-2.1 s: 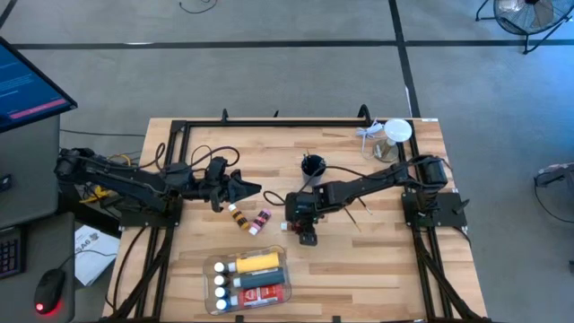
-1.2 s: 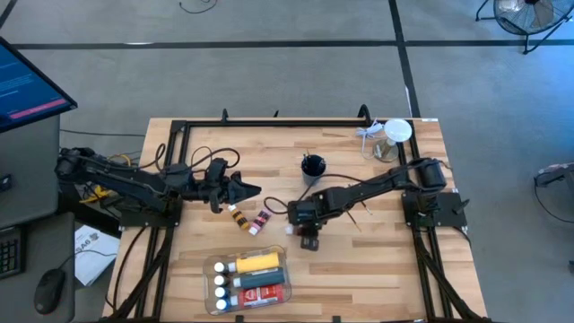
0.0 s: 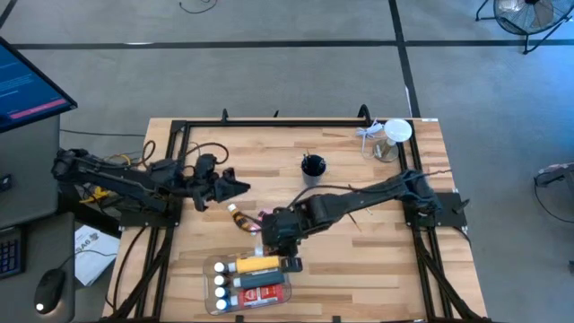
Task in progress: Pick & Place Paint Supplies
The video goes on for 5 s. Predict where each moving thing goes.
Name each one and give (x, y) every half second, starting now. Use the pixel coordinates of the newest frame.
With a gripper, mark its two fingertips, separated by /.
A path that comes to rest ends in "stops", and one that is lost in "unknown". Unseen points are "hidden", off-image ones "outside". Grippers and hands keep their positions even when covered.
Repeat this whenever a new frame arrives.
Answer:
clear plastic tray of paint bottles: (247, 280) (247, 280) (247, 280) (248, 278) (251, 271) (254, 263) stops
robot's left gripper: (249, 187)/(249, 187) (247, 180)/(247, 180) (246, 194)/(246, 194) (241, 212)/(241, 212) (240, 214)/(240, 214) (240, 214)/(240, 214) (243, 208)/(243, 208) (272, 223)/(272, 223) (303, 201)/(303, 202) (309, 201)/(312, 206) (300, 204)/(303, 209)
robot's right gripper: (275, 251)/(275, 246) (272, 260)/(272, 255) (267, 266)/(267, 261) (270, 266)/(271, 261) (283, 260)/(284, 255) (273, 263)/(276, 249) (263, 262)/(267, 245) (283, 254)/(289, 234) (308, 212)/(320, 195) (329, 210)/(342, 193) (331, 212)/(341, 196)

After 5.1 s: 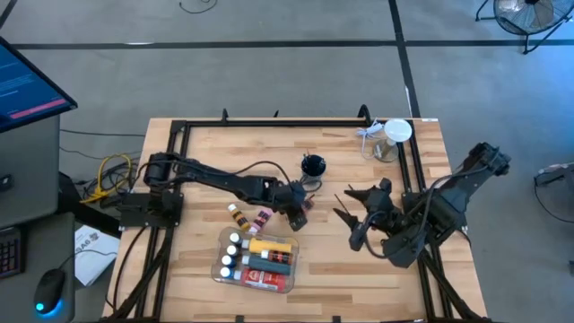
small orange paint bottle: (300, 210) (300, 210) hidden hidden hidden hidden hidden (273, 273) stops
robot's left gripper: (299, 207)/(304, 213) (302, 201)/(307, 211) (303, 204)/(306, 209) (301, 204)/(303, 208) (302, 202)/(303, 205) (289, 216)/(290, 220) (276, 263)/(276, 267) (273, 273)/(273, 277) (277, 272)/(277, 279) (277, 270)/(276, 281) (267, 238)/(270, 247)
robot's right gripper: (334, 208)/(344, 192) (343, 205)/(353, 189) (346, 196)/(356, 181) (347, 196)/(357, 180) (347, 196)/(357, 180) (347, 195)/(356, 180) (344, 187)/(355, 173) (341, 187)/(352, 173) (333, 190)/(344, 176) stops

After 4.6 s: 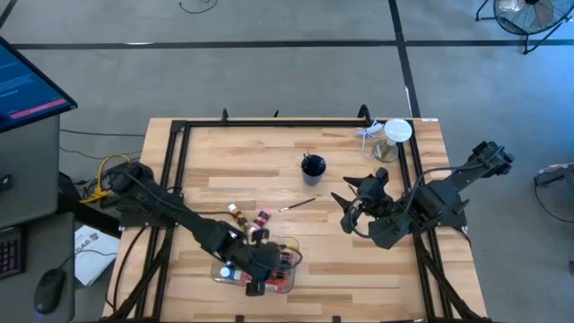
robot's left gripper: (277, 264)/(276, 275) (262, 239)/(265, 248) (249, 260)/(249, 261) (252, 265)/(252, 265) (256, 270)/(256, 270) (254, 265)/(254, 265) (266, 222)/(266, 222) (258, 207)/(262, 211) (257, 213)/(264, 220) (251, 216)/(258, 221) (249, 217)/(255, 222)
robot's right gripper: (332, 192)/(343, 178) (332, 190)/(344, 176) (332, 190)/(343, 176) (331, 188)/(343, 173) (331, 185)/(342, 171) (330, 182)/(342, 169) (321, 212)/(326, 193) (313, 232)/(312, 211) (334, 232)/(320, 214) (363, 206)/(346, 192) (354, 206)/(339, 193)

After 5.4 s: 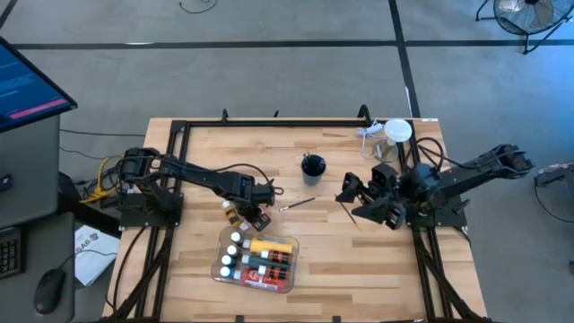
small pink paint bottle: (253, 220) (260, 232) (267, 244) (274, 257) (275, 261) (277, 264) stops
robot's left gripper: (254, 217)/(254, 218) (261, 211)/(261, 212) (277, 223)/(278, 223) (271, 258)/(271, 259) (278, 262)/(277, 263) (277, 265)/(277, 266) (281, 265)/(280, 268) (283, 260)/(280, 269) (262, 200)/(267, 207) (219, 195)/(228, 195) (220, 211)/(229, 209)
robot's right gripper: (351, 211)/(336, 199) (350, 211)/(336, 199) (354, 220)/(338, 207) (350, 219)/(335, 206) (350, 217)/(335, 205) (348, 216)/(333, 204) (347, 217)/(333, 204) (348, 219)/(334, 207) (349, 220)/(334, 208) (355, 232)/(339, 219) (358, 228)/(341, 214)

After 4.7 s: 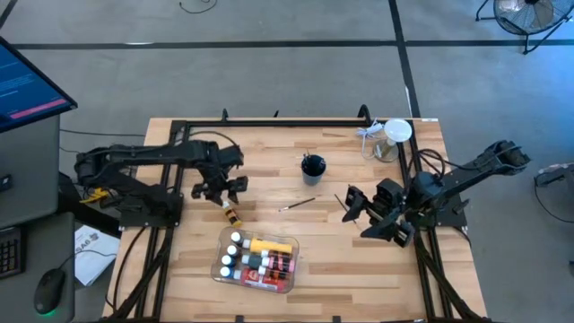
small yellow paint bottle: (231, 214) (231, 214) (231, 214) (230, 214) (240, 203) (253, 198) (268, 197) (281, 197) (291, 200) stops
robot's left gripper: (226, 204)/(235, 203) (222, 212)/(230, 210) (223, 213)/(230, 211) (227, 212)/(230, 211) (233, 199)/(235, 199) (235, 183)/(236, 183) (273, 184)/(273, 184) (277, 185)/(277, 185) (296, 196)/(296, 196) stops
robot's right gripper: (360, 235)/(342, 221) (357, 227)/(341, 213) (361, 233)/(344, 219) (364, 237)/(346, 224) (362, 235)/(345, 221) (360, 233)/(343, 219) (354, 223)/(338, 209) (354, 225)/(338, 212) (350, 219)/(336, 206) (348, 214)/(334, 202) (342, 202)/(330, 191)

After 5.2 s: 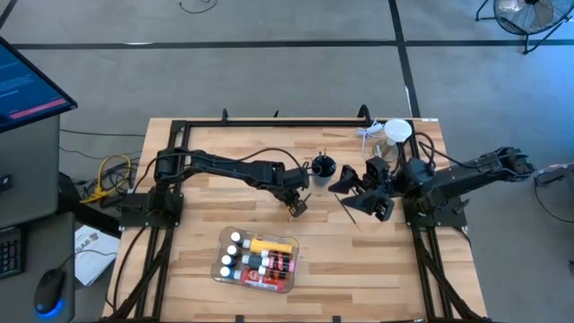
small yellow paint bottle: (294, 199) (295, 196) (307, 196) (308, 196) hidden hidden hidden hidden (287, 210) stops
thin paintbrush: (300, 208) (302, 210) (308, 214) (317, 220) (326, 226) stops
robot's left gripper: (295, 198)/(295, 198) (299, 176)/(299, 176) (292, 185)/(300, 187) (294, 185)/(303, 189) (307, 193)/(309, 196) (306, 189)/(306, 189) (311, 190)/(311, 190) (309, 193)/(309, 193) (305, 193)/(305, 193) (290, 192)/(291, 193) (288, 200)/(295, 209)
robot's right gripper: (340, 200)/(328, 189) (340, 202)/(328, 191) (342, 208)/(329, 198) (341, 212)/(328, 202) (340, 211)/(328, 201) (341, 218)/(329, 209) (343, 223)/(330, 213) (343, 225)/(331, 215) (343, 224)/(330, 213) (344, 226)/(331, 216) (341, 219)/(329, 209)

